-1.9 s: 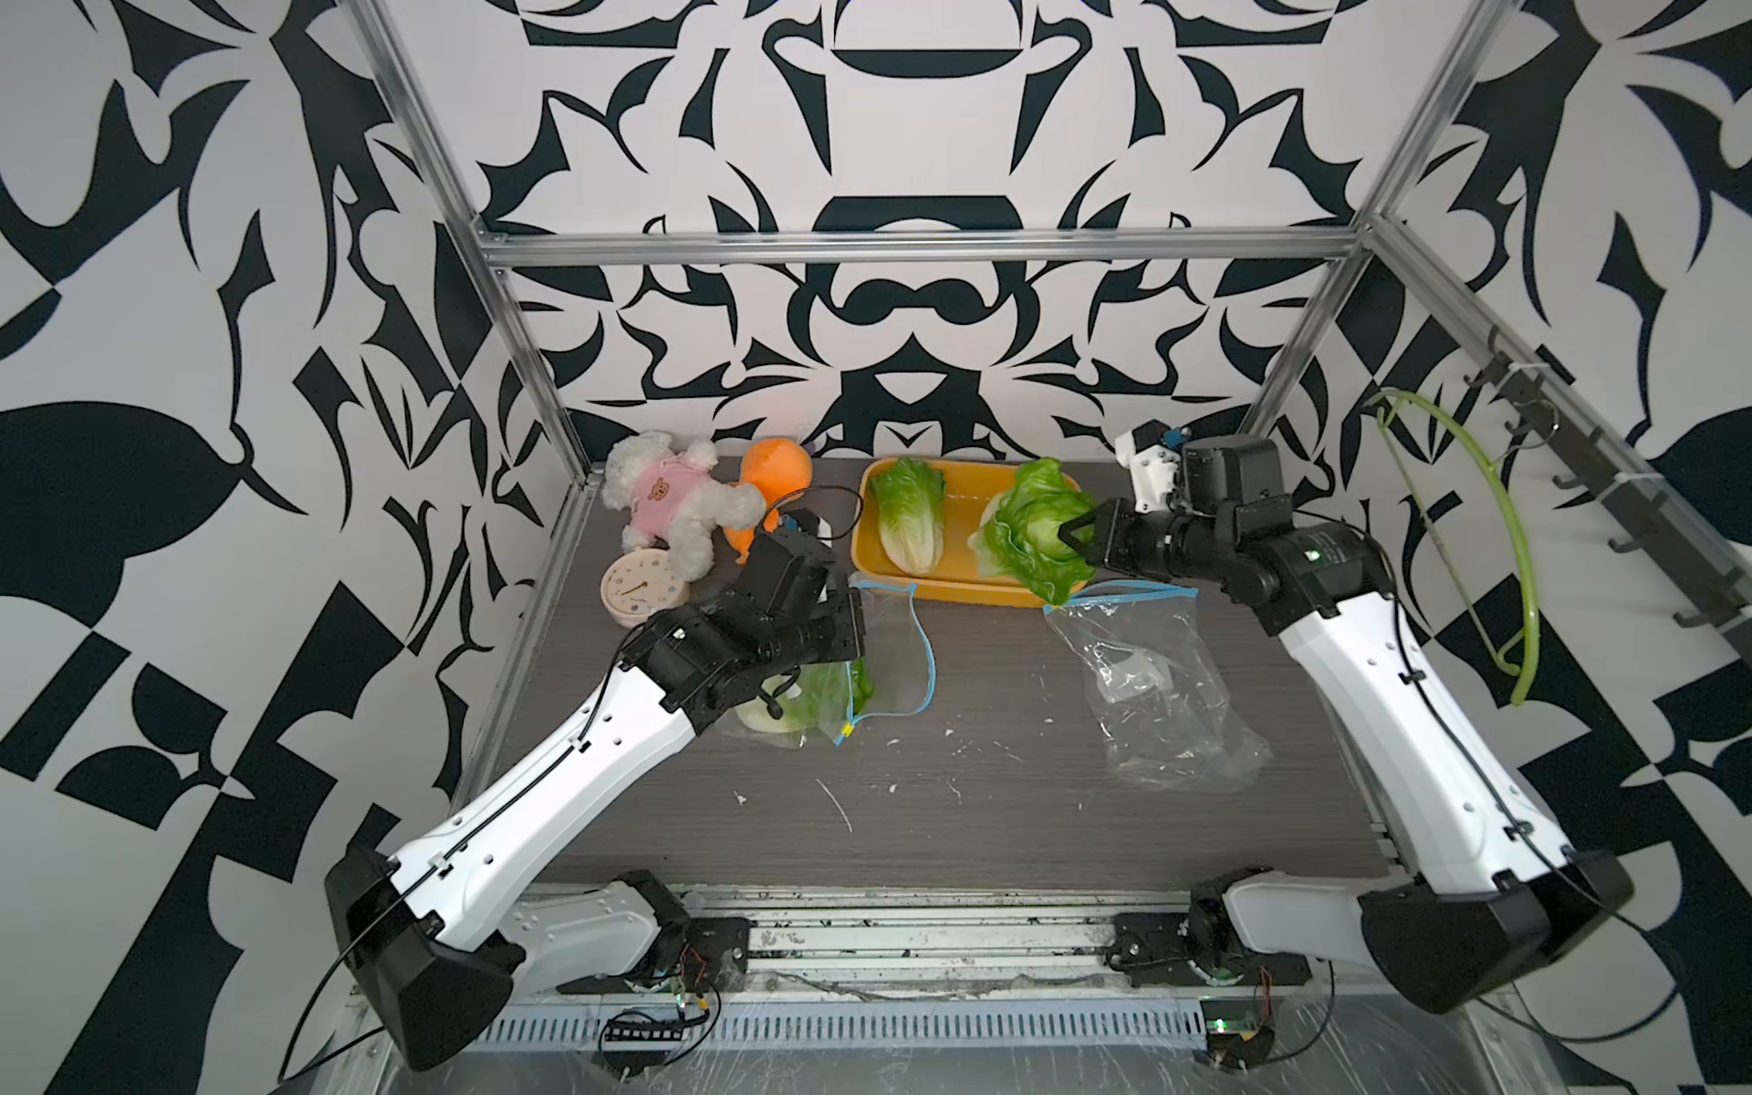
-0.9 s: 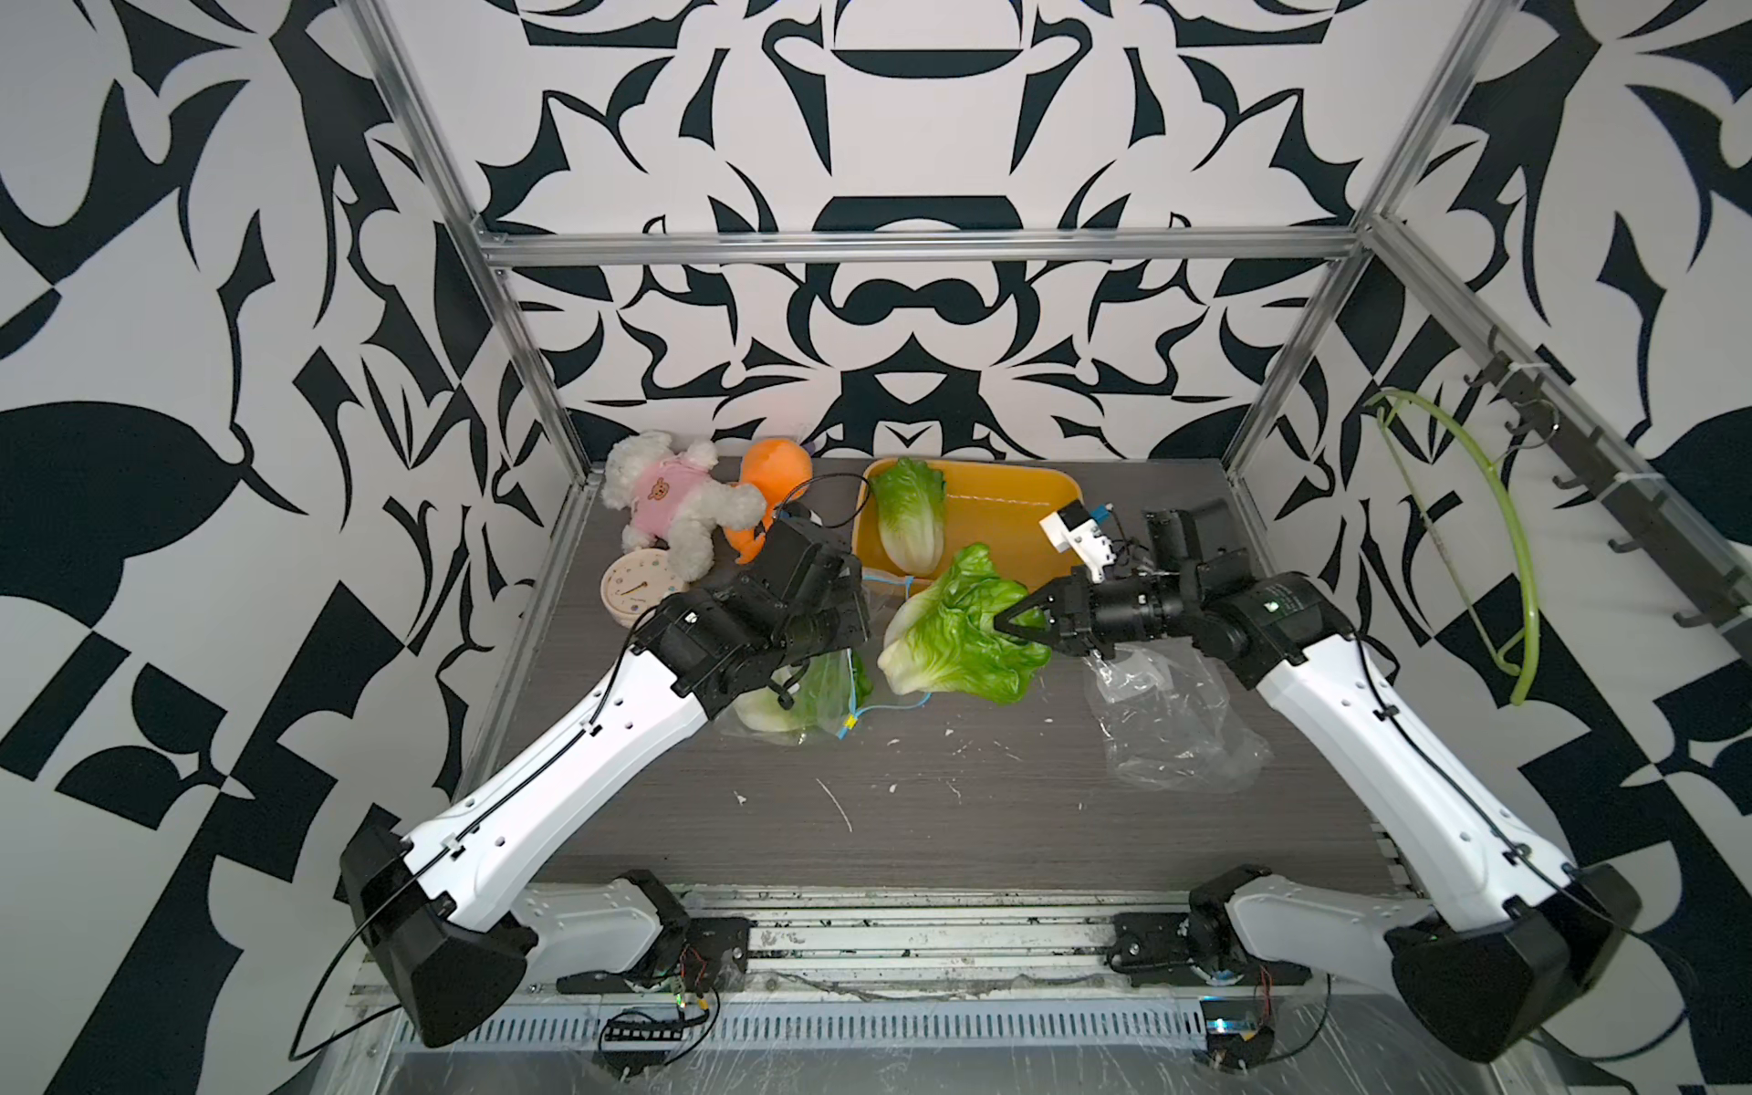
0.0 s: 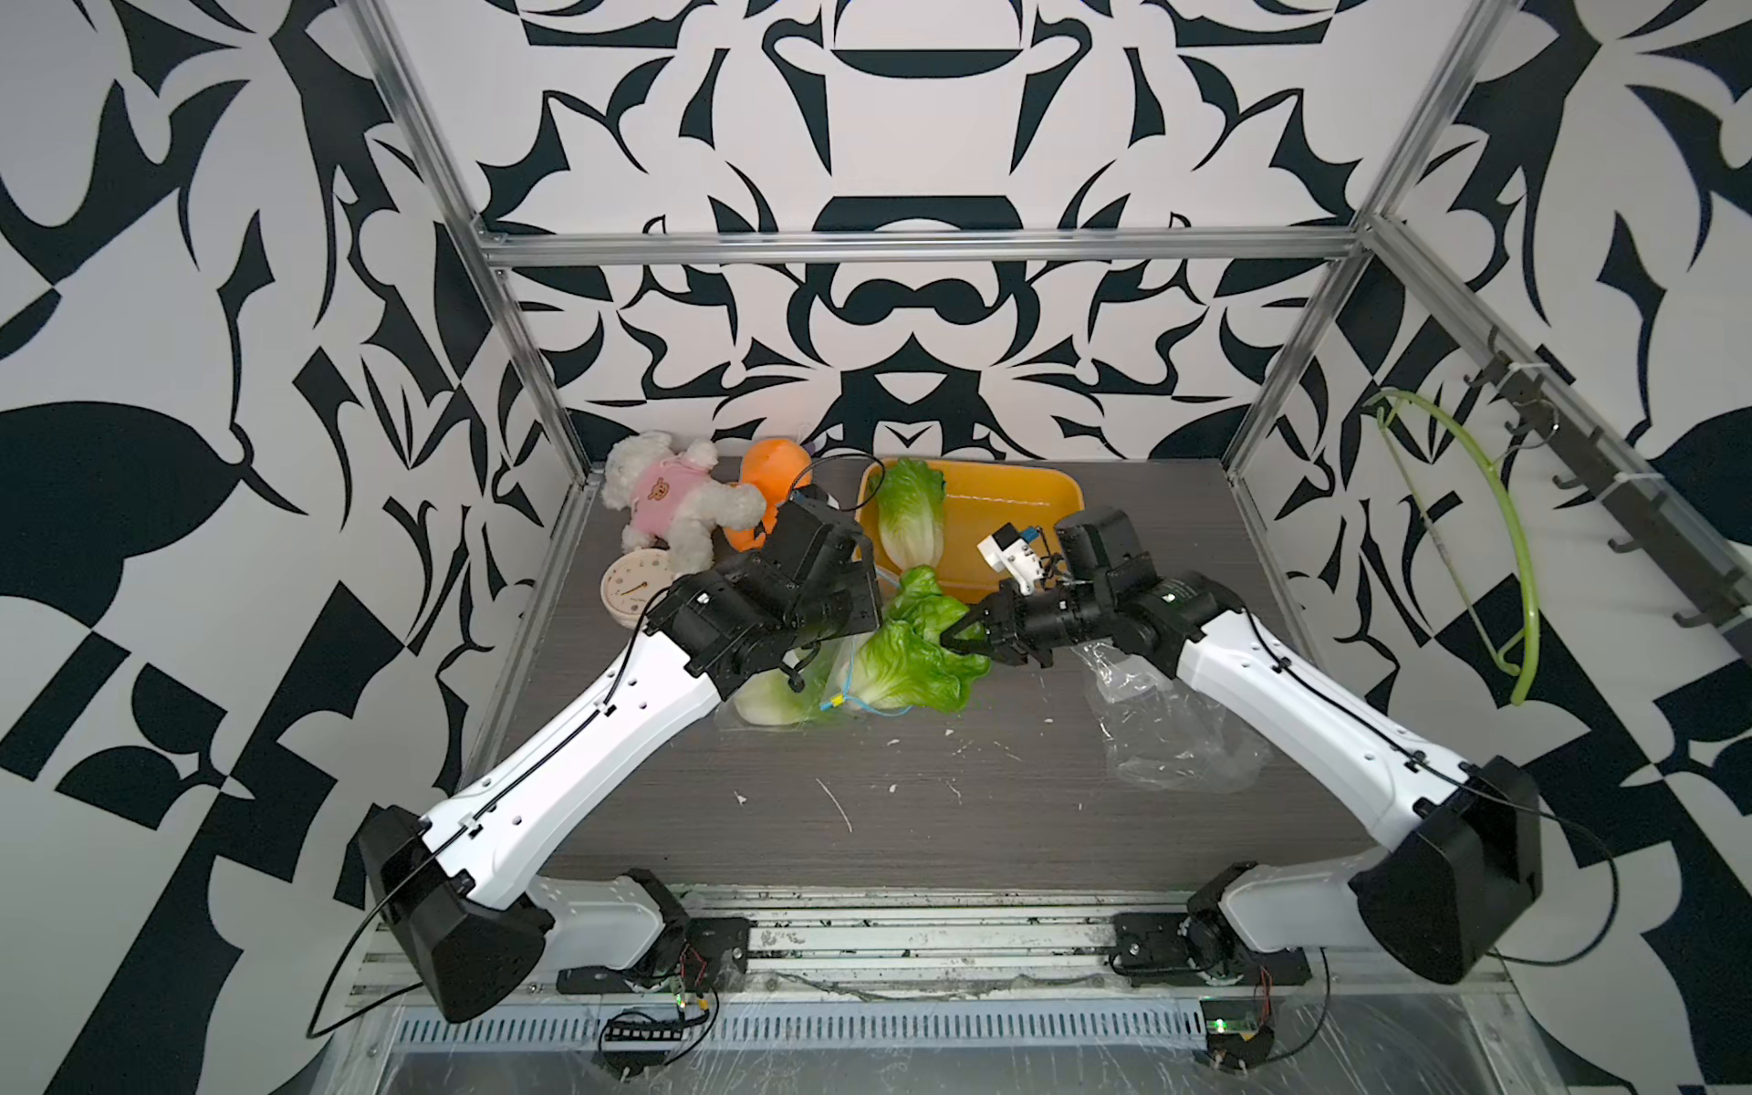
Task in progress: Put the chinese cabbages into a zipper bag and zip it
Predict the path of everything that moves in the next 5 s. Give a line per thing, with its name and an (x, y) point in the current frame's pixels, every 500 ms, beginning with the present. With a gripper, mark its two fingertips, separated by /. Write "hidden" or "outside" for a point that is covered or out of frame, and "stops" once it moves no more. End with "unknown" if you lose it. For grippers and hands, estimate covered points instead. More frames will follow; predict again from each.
leafy chinese cabbage: (912, 652) (898, 632) (884, 641) stops
right gripper: (939, 635)/(950, 652) (928, 616)/(939, 632) (914, 627)/(925, 643) (910, 614)/(921, 631) (901, 630)/(912, 649) (909, 632)/(920, 652) (961, 610)/(969, 624) (989, 653)/(999, 667) (955, 657)/(963, 674) (941, 655)/(946, 679) (928, 654)/(930, 682)

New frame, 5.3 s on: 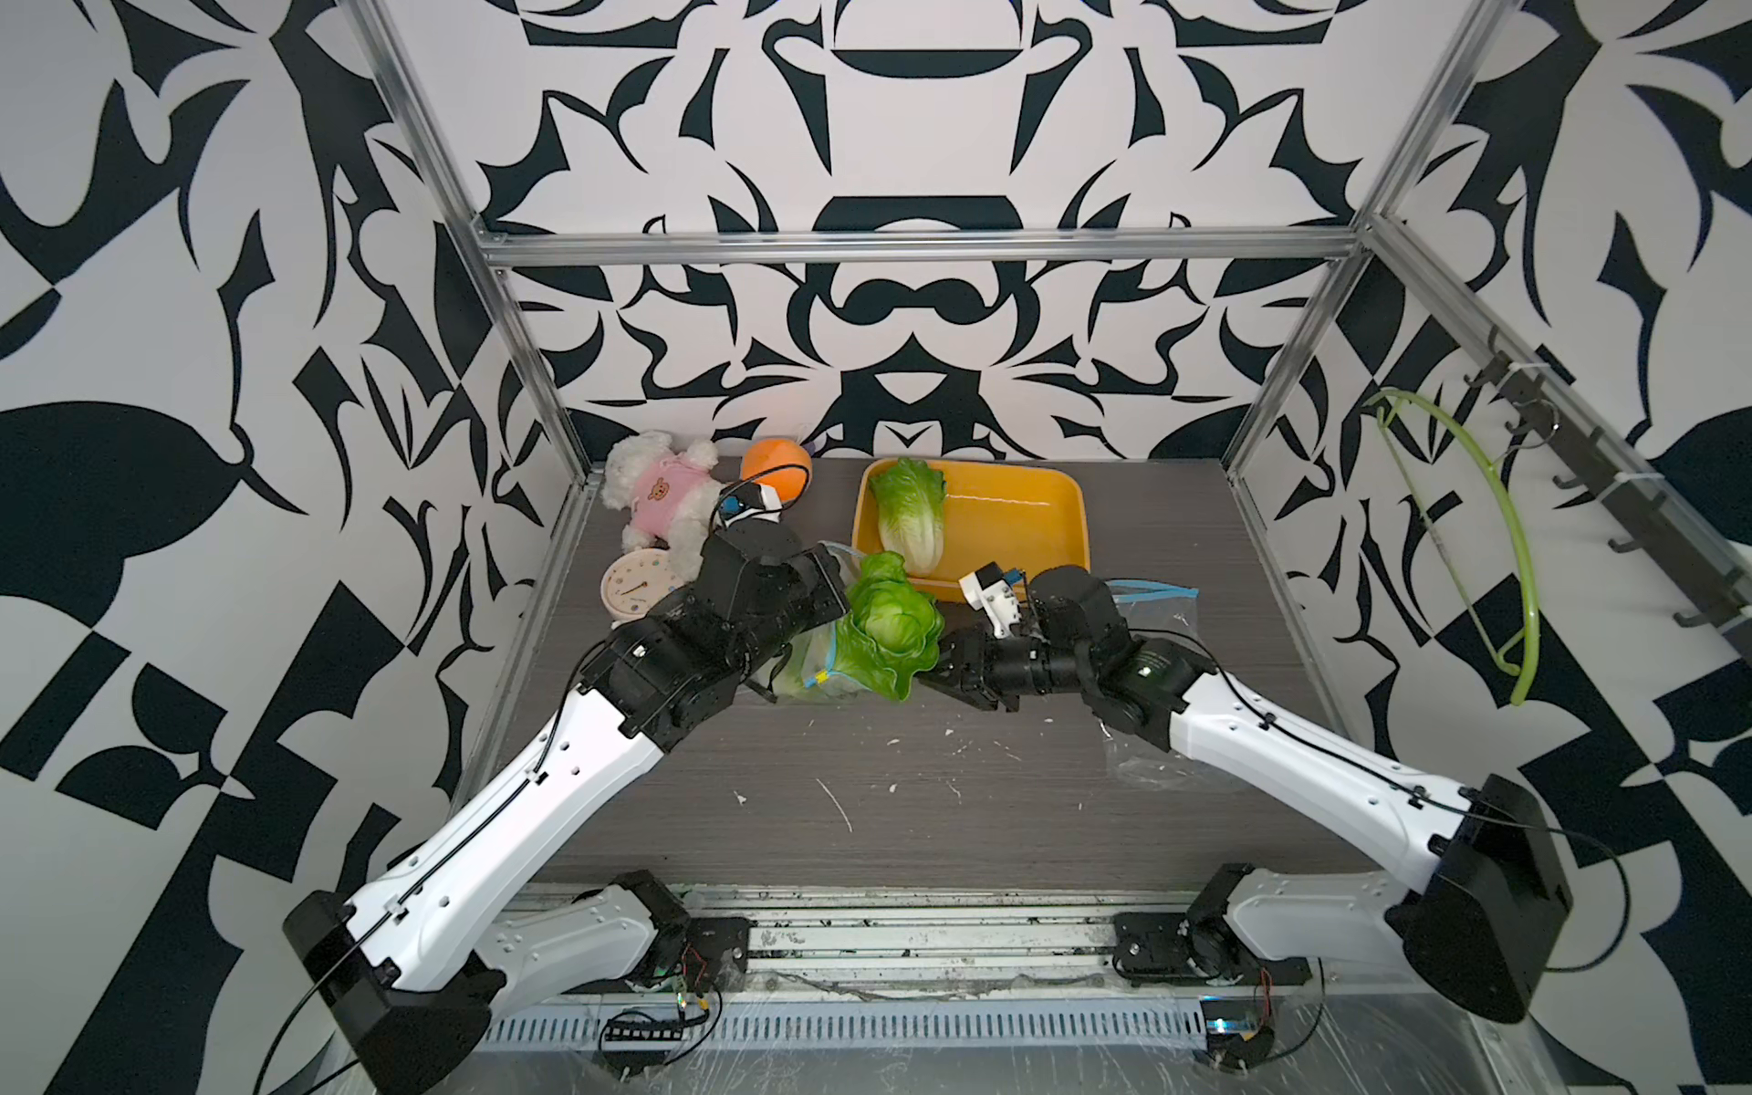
leafy chinese cabbage: (876, 632) (881, 627) (869, 612) (860, 600) (865, 595) (869, 615) (876, 634) (871, 641) (859, 634) (839, 637) (830, 659)
clear zipper bag with blue seal: (816, 635) (827, 627) (831, 627) (842, 622) (853, 611) (849, 623) (854, 636) (848, 642) (822, 650) (776, 684) (773, 709)
pale chinese cabbage: (783, 660) (788, 652) (803, 663) (822, 671) (832, 666) (816, 670) (816, 675) (811, 675) (784, 683) (732, 727) (731, 744)
right gripper: (923, 654)/(923, 682) (923, 654)/(923, 682) (915, 633)/(917, 652) (911, 607)/(914, 618) (911, 600)/(916, 610) (910, 620)/(915, 631) (912, 626)/(921, 640) (887, 642)/(901, 664) (872, 634)/(883, 656) (861, 605)/(867, 623) (848, 621)/(854, 641)

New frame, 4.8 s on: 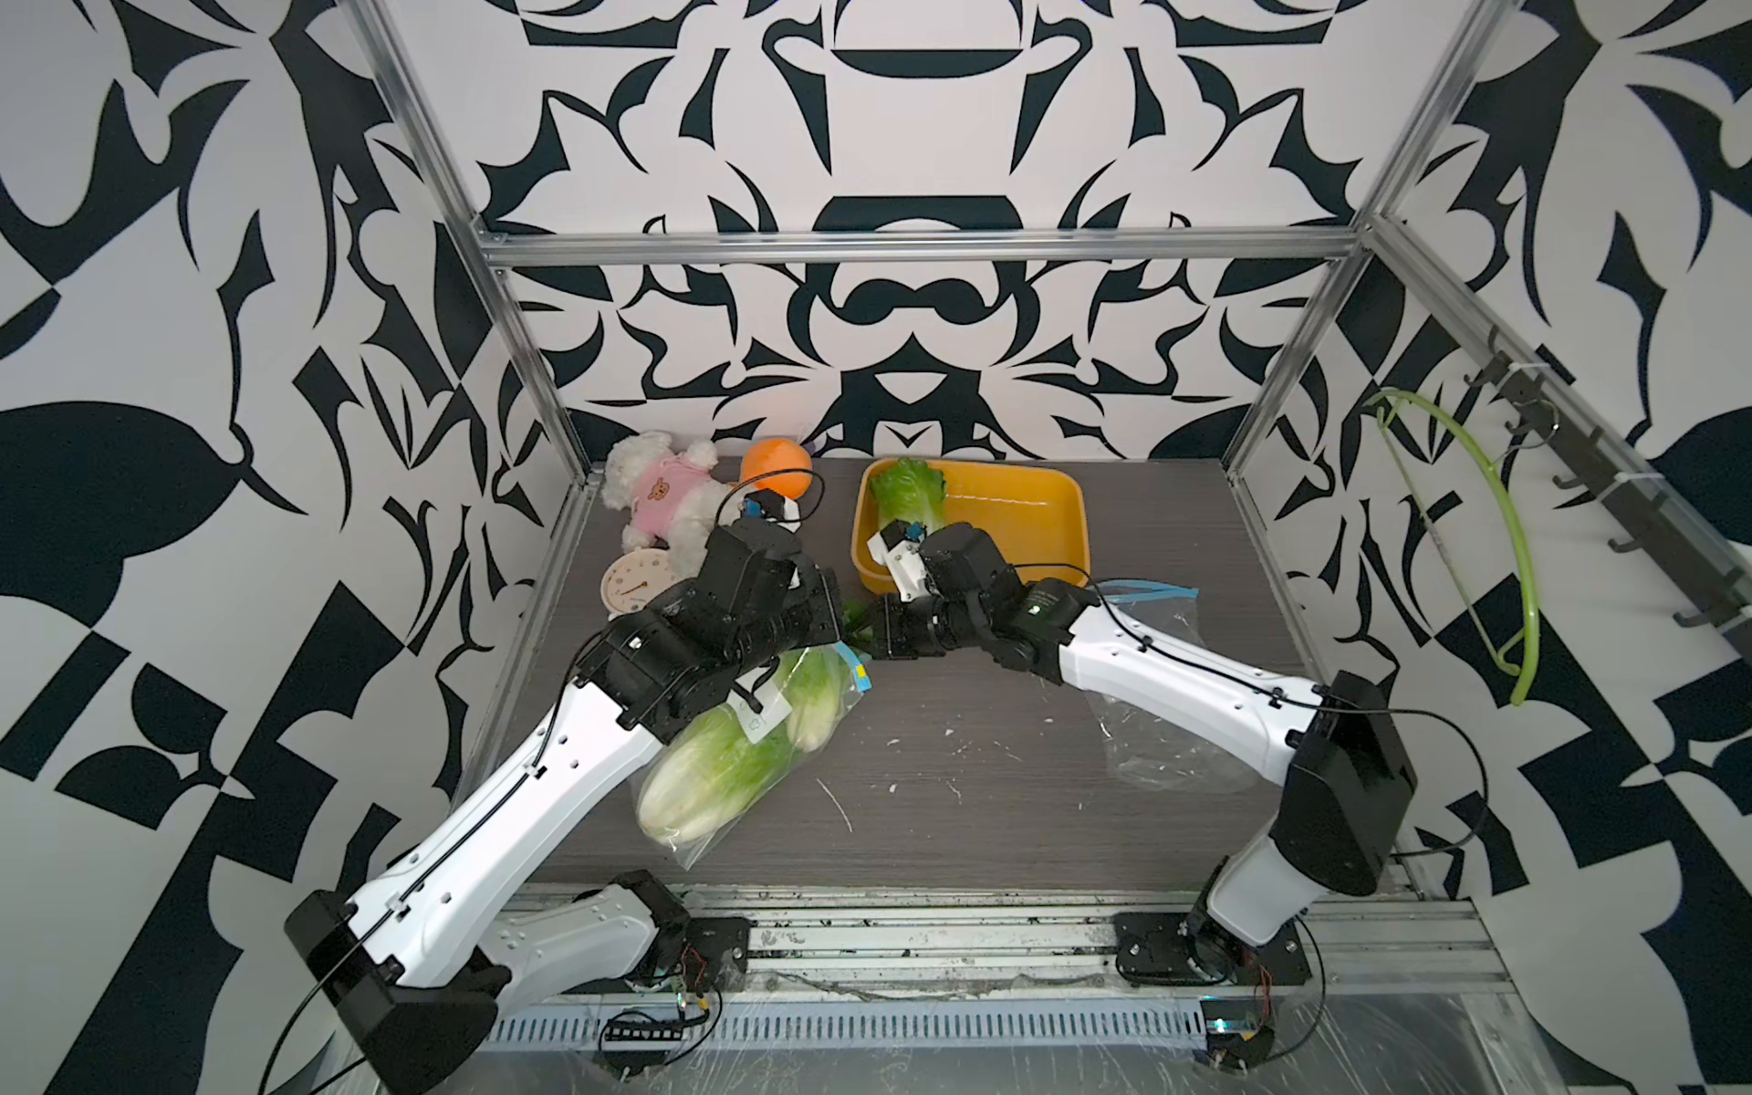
leafy chinese cabbage: (824, 668) (842, 642) (859, 616) (862, 624) (865, 627) (874, 612) (889, 603) (903, 591) (909, 589) (918, 587) (928, 601)
clear zipper bag with blue seal: (756, 728) (806, 671) (857, 613) (860, 621) (862, 624) (864, 617) (880, 607) (895, 594) (901, 590) (909, 587) (922, 599)
pale chinese cabbage: (712, 775) (770, 682) (829, 589) (832, 594) (835, 597) (833, 647) (856, 650) (873, 649) (881, 647) (890, 646) (898, 648)
left gripper: (832, 589)/(835, 600) (829, 590)/(832, 601) (827, 591)/(829, 602) (829, 589)/(832, 600) (835, 589)/(838, 600) (832, 576)/(833, 590) (838, 571)/(834, 593) (851, 638)/(835, 670) (879, 634)/(868, 653) (890, 626)/(884, 638) (890, 617)/(885, 628)
right gripper: (843, 616)/(849, 638) (857, 631)/(865, 649) (871, 646)/(881, 660) (909, 641)/(920, 657) (906, 671)/(917, 684) (908, 621)/(916, 632) (920, 600)/(926, 611) (933, 578)/(939, 589) (933, 576)/(939, 587) (933, 571)/(939, 582) (937, 560)/(944, 573)

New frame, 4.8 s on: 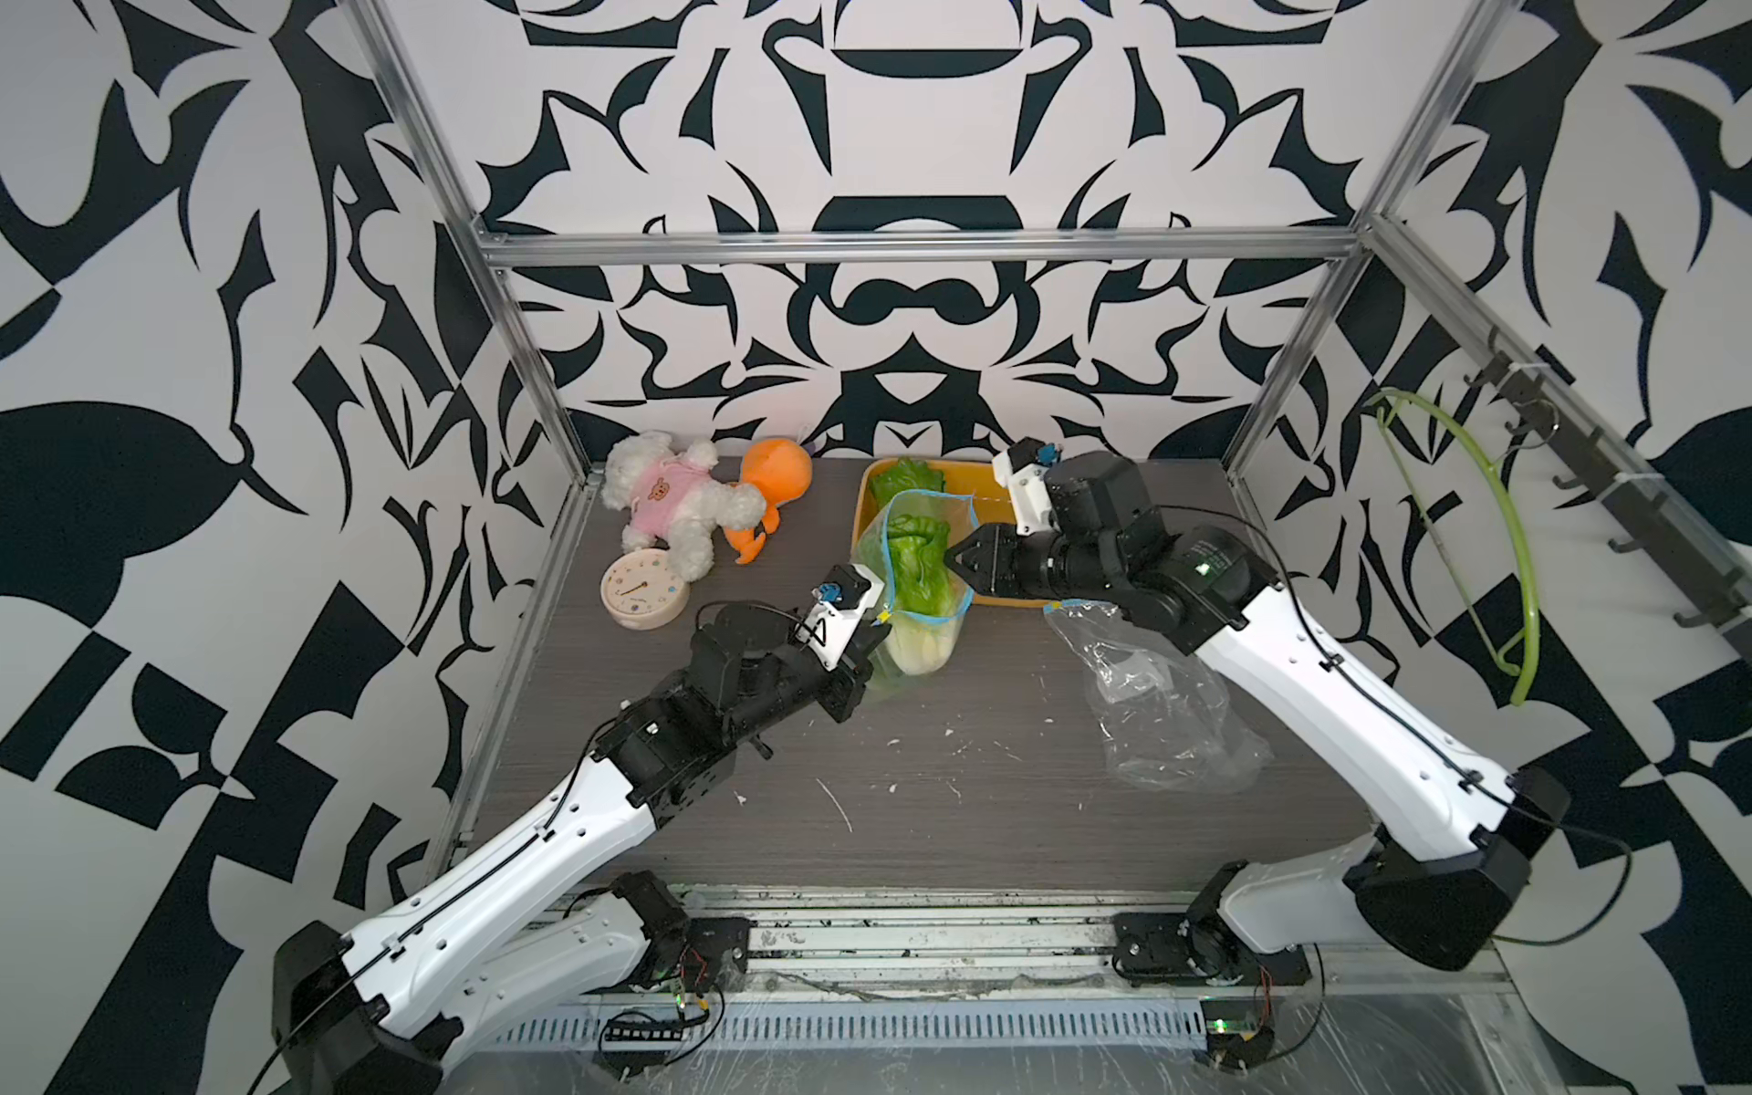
leafy chinese cabbage: (920, 586) (940, 623) (951, 645) (944, 641) (928, 632) (918, 632) stops
clear zipper bag with blue seal: (912, 586) (937, 618) (951, 636) (943, 631) (923, 628) (915, 630) stops
pale chinese cabbage: (892, 646) (906, 651) (913, 653) (905, 652) (881, 654) (858, 663) stops
left gripper: (890, 621)/(884, 632) (891, 609)/(886, 620) (888, 599)/(883, 610) (876, 589)/(873, 600) (860, 577)/(860, 588) stops
right gripper: (945, 553)/(950, 564) (926, 572)/(934, 588) (918, 588)/(931, 610) (927, 596)/(943, 627) (952, 588)/(966, 624) (1008, 585)/(1022, 622) (989, 608)/(1007, 636) (993, 599)/(1017, 629) (987, 597)/(1012, 627) stops

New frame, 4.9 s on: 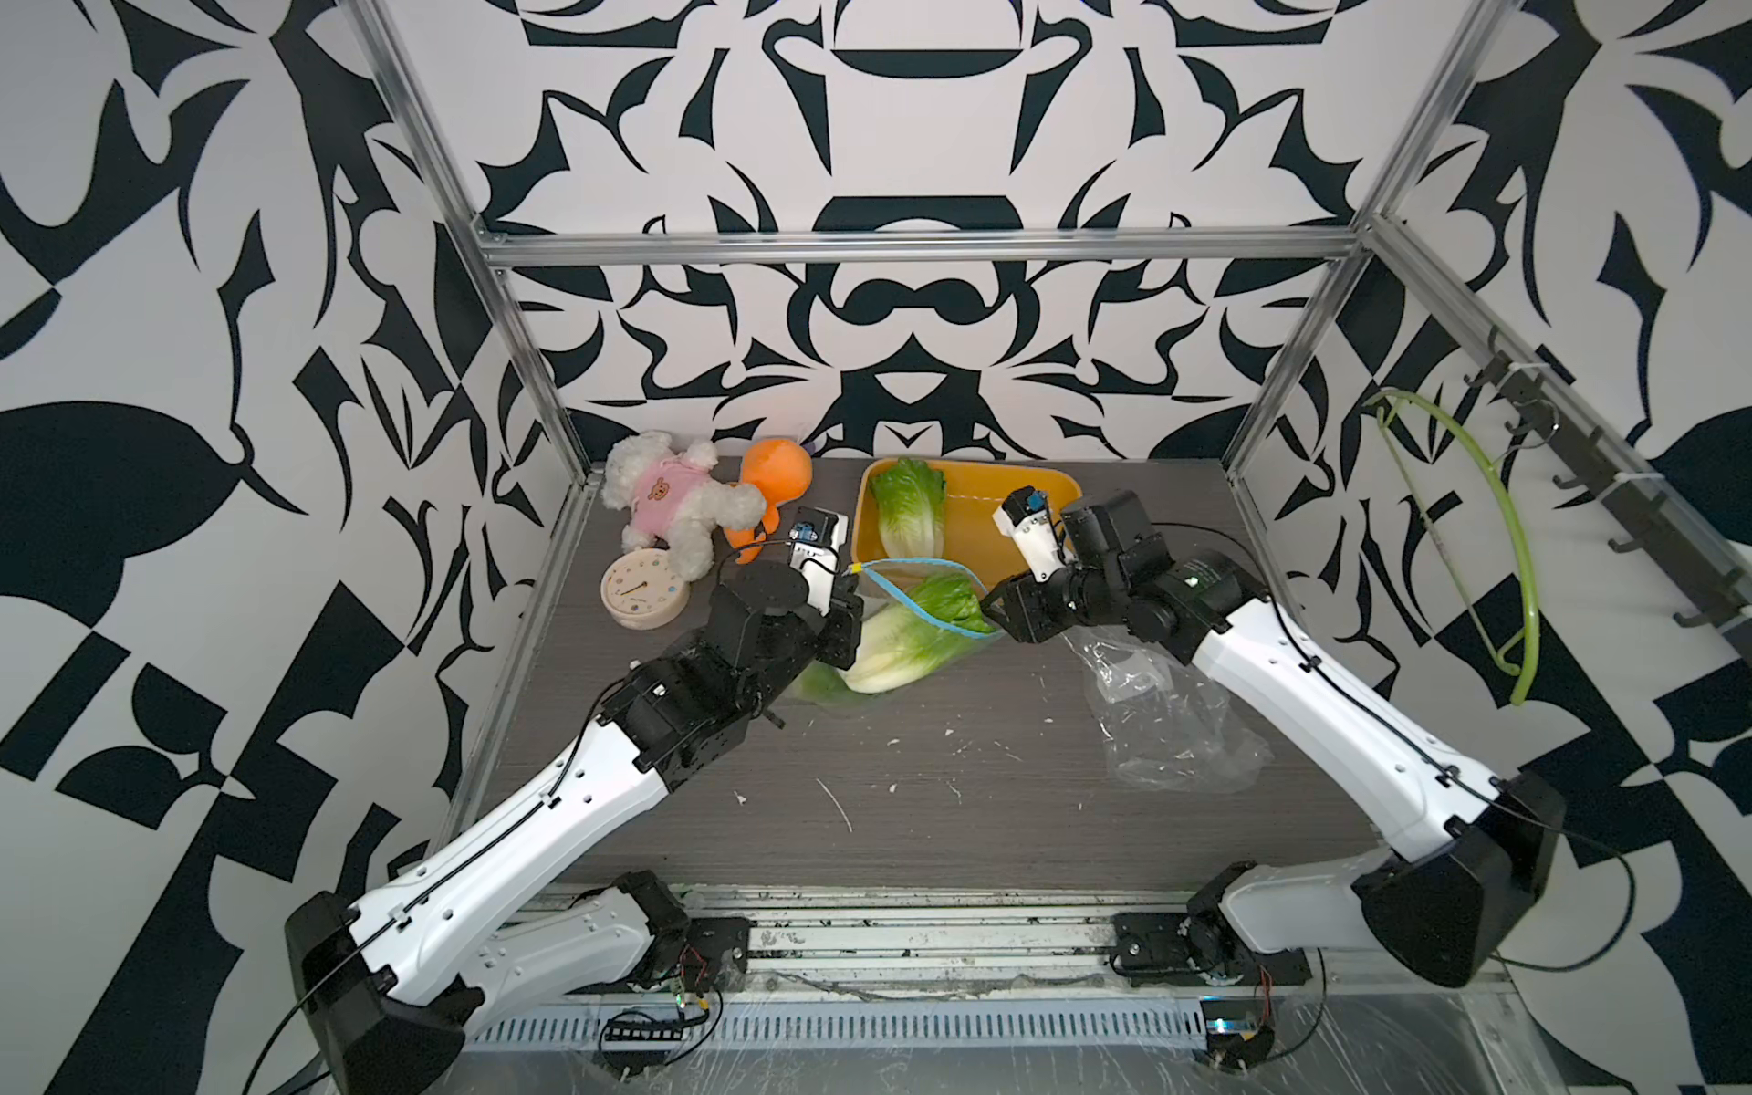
leafy chinese cabbage: (914, 632) (907, 631) (919, 609) (949, 593) (956, 627) (942, 653) (932, 664) (925, 661) (917, 660) (908, 641) (909, 627)
clear zipper bag with blue seal: (906, 630) (898, 628) (908, 608) (942, 592) (954, 619) (944, 639) (936, 649) (931, 649) (923, 649) (911, 633) (899, 631)
pale chinese cabbage: (851, 665) (843, 662) (867, 639) (922, 622) (937, 652) (931, 672) (927, 682) (922, 682) (914, 679) (894, 655) (874, 656)
right gripper: (980, 602)/(1002, 630) (980, 599)/(997, 621) (994, 563)/(1006, 580) (1021, 526)/(1033, 553) (1009, 554)/(1028, 601) (960, 570)/(982, 619) (942, 582)/(967, 633) (921, 612)/(947, 663) (914, 660)/(945, 706) (935, 634)/(958, 672) (937, 606)/(953, 634)

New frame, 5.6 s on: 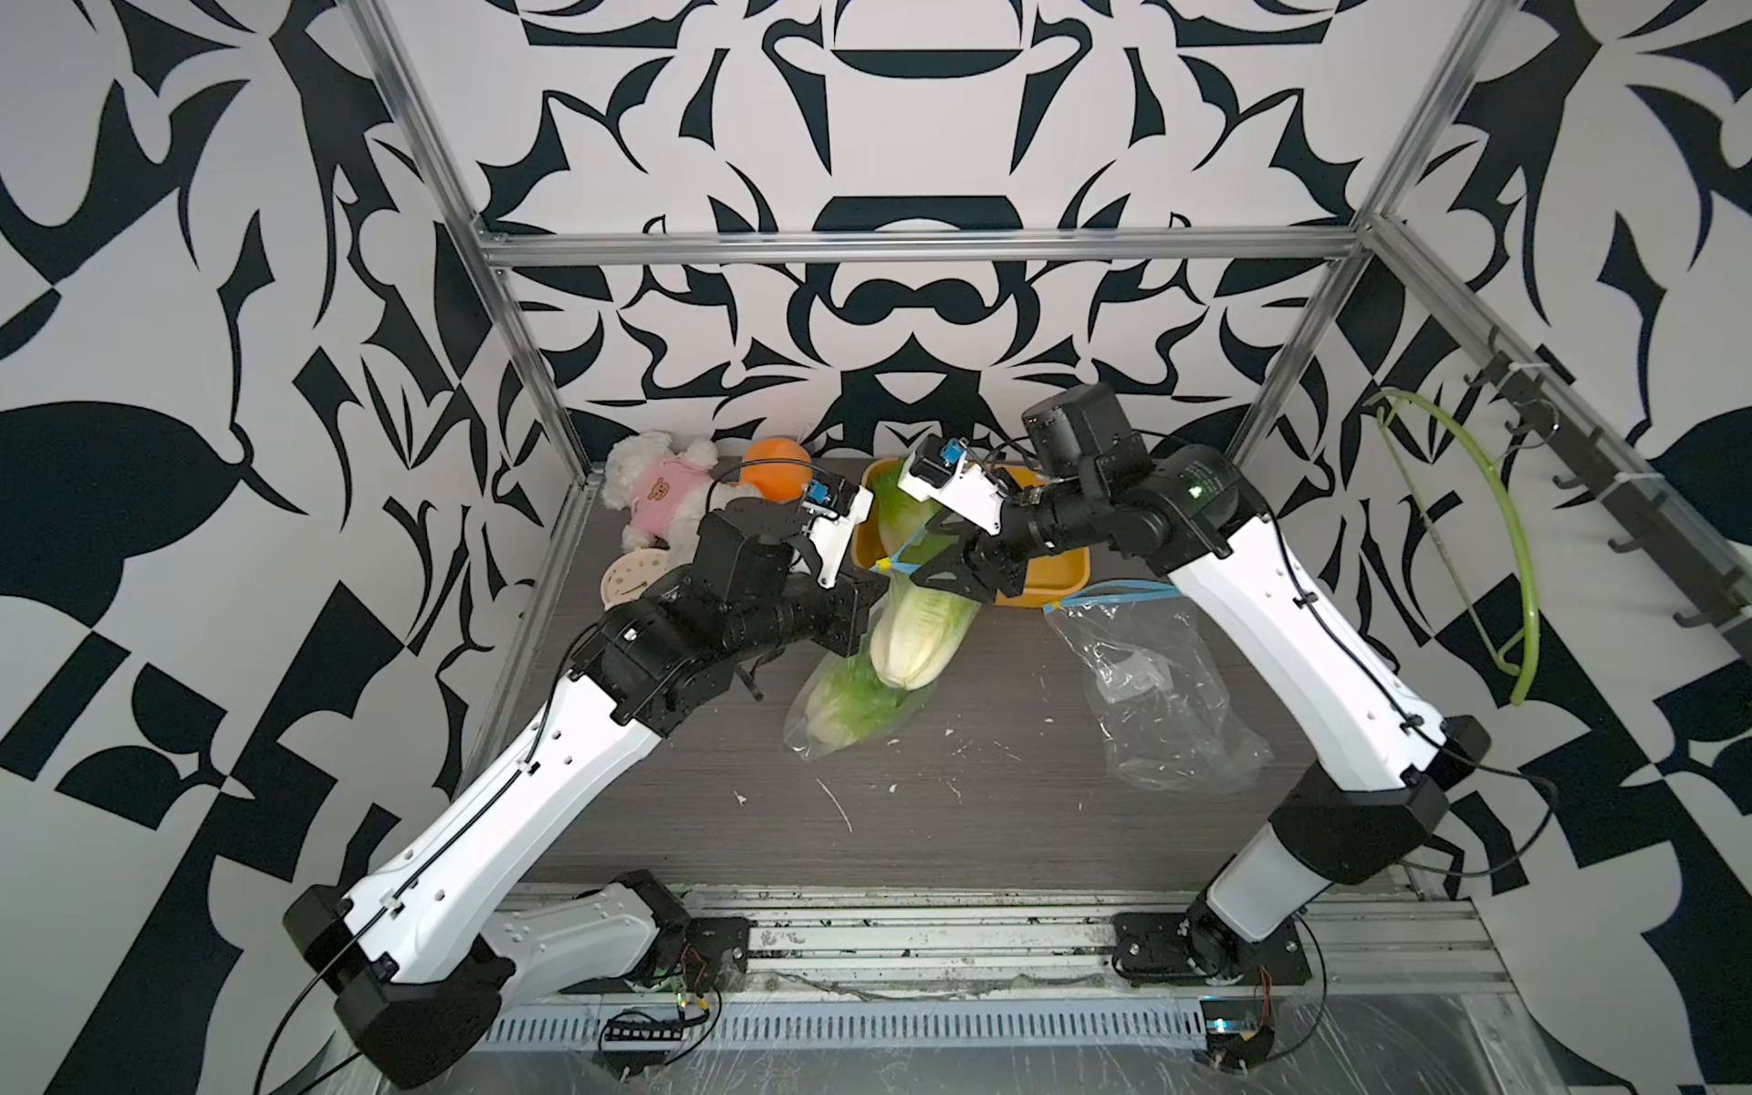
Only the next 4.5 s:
leafy chinese cabbage: (925, 619) (927, 637) (930, 655) (929, 663) (926, 665) (930, 665) (930, 665) (935, 664) (947, 662) (958, 660)
clear zipper bag with blue seal: (884, 652) (895, 657) (905, 663) (908, 666) (907, 667) (909, 668) (910, 668) (916, 667) (927, 665) (939, 662)
pale chinese cabbage: (851, 701) (854, 701) (856, 701) (858, 702) (859, 705) (864, 708) (863, 707) (867, 705) (880, 703) (892, 701)
left gripper: (887, 578)/(881, 589) (885, 584)/(878, 597) (882, 591)/(875, 605) (878, 597)/(867, 614) (873, 601)/(858, 625) (876, 617)/(857, 638) (879, 612)/(861, 629) stops
right gripper: (906, 569)/(914, 580) (894, 576)/(902, 586) (881, 583)/(889, 592) (873, 586)/(881, 594) (867, 586)/(875, 594) (868, 587)/(877, 596) (871, 589)/(879, 597) (876, 587)/(884, 596) (886, 584)/(894, 593) (895, 580)/(903, 591)

